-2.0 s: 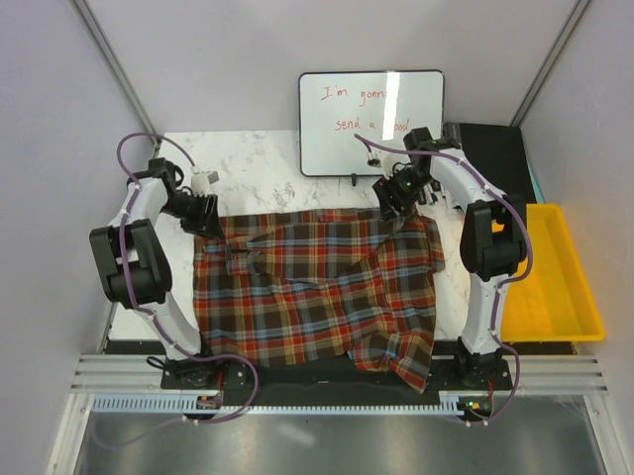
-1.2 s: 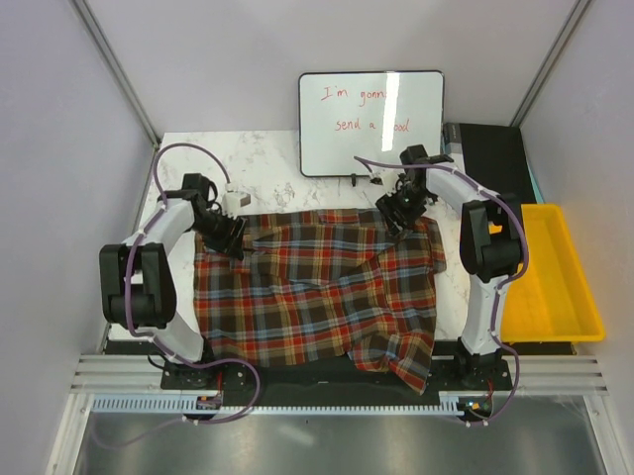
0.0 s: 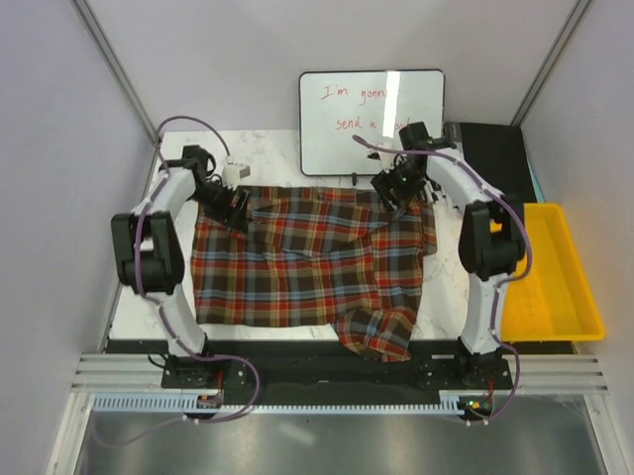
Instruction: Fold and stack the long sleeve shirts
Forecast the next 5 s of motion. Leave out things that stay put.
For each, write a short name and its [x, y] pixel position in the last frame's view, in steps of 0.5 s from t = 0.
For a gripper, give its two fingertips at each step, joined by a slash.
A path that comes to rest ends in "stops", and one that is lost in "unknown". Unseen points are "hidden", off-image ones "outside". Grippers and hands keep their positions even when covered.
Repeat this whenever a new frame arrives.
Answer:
plaid long sleeve shirt: [314, 262] [314, 262] [314, 262] [314, 262] [314, 262] [314, 262] [314, 261] [314, 260] [315, 249] [316, 243] [316, 241]
robot's left gripper: [229, 224]/[246, 232] [217, 271]/[232, 291] [207, 272]/[227, 295] [201, 266]/[225, 285] [200, 272]/[220, 291] [208, 298]/[210, 321] [207, 309]/[208, 324] [203, 312]/[203, 314] [198, 281]/[198, 281] [201, 244]/[201, 244] [205, 238]/[205, 238]
robot's right gripper: [386, 213]/[402, 198] [427, 309]/[427, 280] [410, 357]/[399, 332] [400, 364]/[391, 339] [394, 347]/[394, 347] [391, 324]/[391, 324] [395, 318]/[395, 318] [399, 313]/[399, 313] [404, 272]/[404, 272] [403, 223]/[403, 223] [399, 214]/[399, 214]

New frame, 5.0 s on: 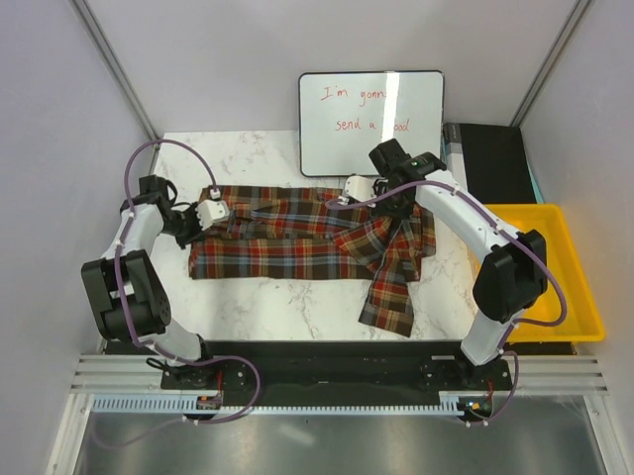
plaid long sleeve shirt: [316, 241] [316, 241] [316, 240] [316, 240] [316, 240] [318, 247] [315, 256] stops
robot's left gripper: [205, 238]/[205, 238] [203, 239]/[203, 239] [204, 237]/[204, 237] [229, 226]/[236, 247] [251, 256]/[258, 269] [245, 262]/[250, 275] [239, 261]/[245, 276] [236, 250]/[244, 265] [224, 254]/[233, 266] [223, 255]/[232, 265] [259, 261]/[266, 285]
robot's right gripper: [399, 214]/[399, 214] [394, 208]/[394, 208] [393, 209]/[394, 207] [407, 218]/[419, 206] [410, 237]/[420, 233] [418, 259]/[424, 255] [412, 243]/[419, 237] [391, 229]/[401, 222] [388, 228]/[388, 228] [382, 219]/[382, 219] [394, 234]/[404, 222]

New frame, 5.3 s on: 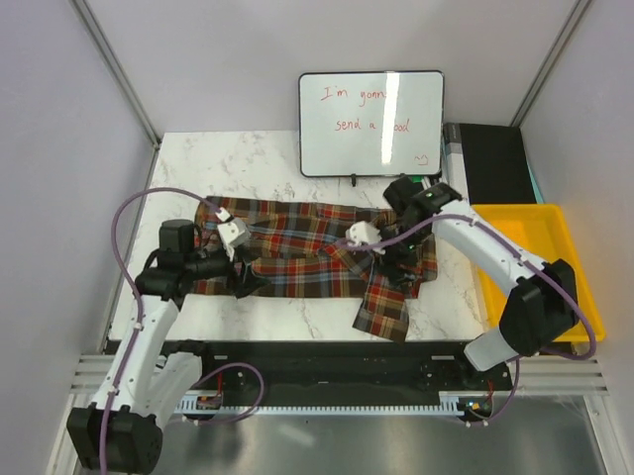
robot's left gripper: [258, 257]/[270, 279] [234, 234]/[249, 245] [235, 235]/[249, 245] [245, 220]/[260, 237] [275, 202]/[288, 222] [307, 203]/[314, 222] [324, 207]/[324, 207] [350, 198]/[350, 198] [341, 330]/[341, 330] [344, 332]/[338, 339] [323, 304]/[322, 344]
robot's right gripper: [391, 286]/[386, 265] [369, 330]/[353, 317] [362, 323]/[362, 323] [327, 213]/[327, 213] [318, 187]/[318, 187] [321, 196]/[321, 196] [335, 212]/[347, 184] [386, 196]/[402, 185] [388, 214]/[394, 209] [357, 239]/[360, 233] [362, 267]/[363, 259]

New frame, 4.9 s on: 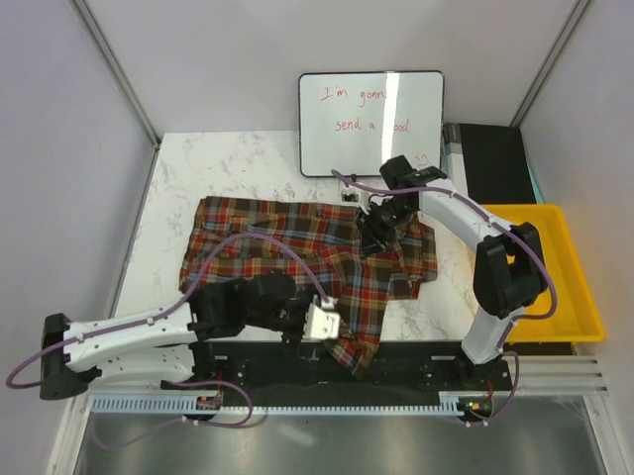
robot's left gripper: [330, 309]/[325, 348] [283, 273]/[303, 297] [252, 263]/[280, 265] [256, 281]/[281, 279] [271, 297]/[291, 288] [279, 289]/[294, 283] [285, 286]/[296, 281] [297, 280]/[297, 280] [300, 295]/[300, 295] [304, 314]/[304, 314] [304, 314]/[304, 314]
robot's right gripper: [360, 257]/[362, 250] [341, 311]/[336, 301] [343, 330]/[334, 320] [329, 300]/[329, 300] [328, 267]/[328, 267] [328, 271]/[328, 271] [328, 270]/[328, 270] [327, 269]/[327, 269] [339, 240]/[339, 227] [332, 250]/[333, 245] [328, 252]/[330, 245]

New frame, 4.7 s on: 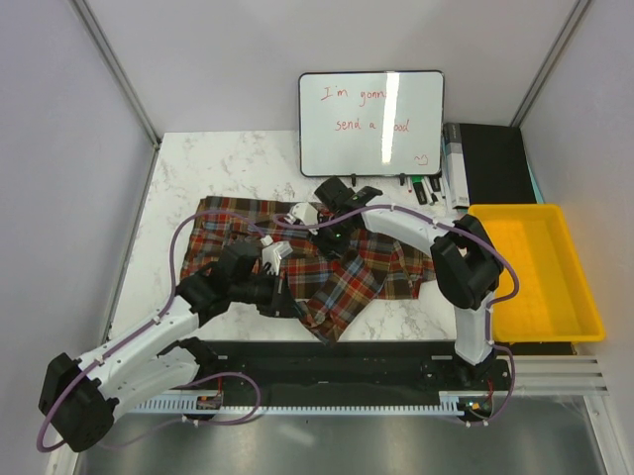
robot's left gripper: [304, 314]/[304, 314] [304, 315]/[304, 315] [304, 314]/[304, 314] [301, 314]/[301, 314] [300, 282]/[300, 282] [297, 250]/[297, 250] [309, 157]/[309, 157] [289, 216]/[289, 216] [244, 234]/[244, 234] [232, 235]/[232, 235] [215, 228]/[231, 235]
robot's right gripper: [328, 259]/[329, 255] [328, 250]/[330, 243] [334, 253]/[335, 250] [325, 226]/[325, 226] [338, 219]/[344, 209] [349, 217]/[355, 209] [397, 199]/[405, 195] [401, 216]/[409, 212] [396, 239]/[403, 235] [394, 249]/[400, 245] [407, 240]/[417, 236]

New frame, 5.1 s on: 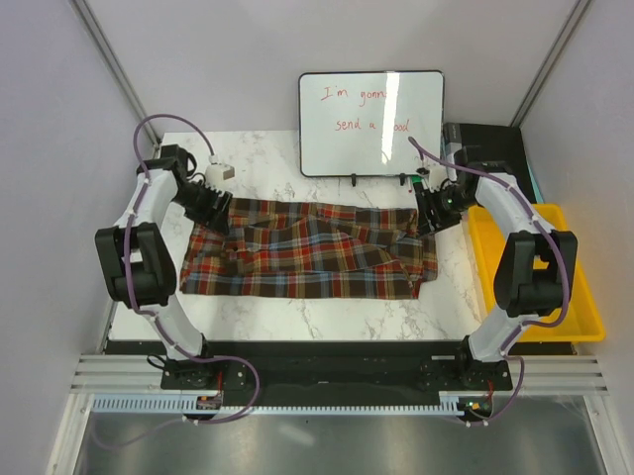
plaid long sleeve shirt: [309, 249] [309, 249] [309, 249] [309, 249] [313, 253] [315, 255] [316, 255] [320, 264] [325, 276] [325, 276] [328, 282]
robot's left gripper: [214, 225]/[229, 233] [239, 220]/[250, 231] [232, 232]/[242, 243] [226, 222]/[241, 228] [207, 238]/[224, 234] [191, 248]/[207, 241] [251, 202]/[263, 211] [232, 245]/[244, 252] [245, 264]/[255, 271] [253, 247]/[261, 254] [261, 294]/[267, 302]
robot's right gripper: [415, 236]/[427, 233] [420, 240]/[431, 237] [379, 241]/[386, 235] [340, 250]/[345, 246] [350, 264]/[355, 260] [343, 245]/[351, 237] [377, 266]/[386, 261] [381, 251]/[388, 246] [400, 244]/[407, 237] [404, 249]/[410, 243] [407, 239]/[411, 234]

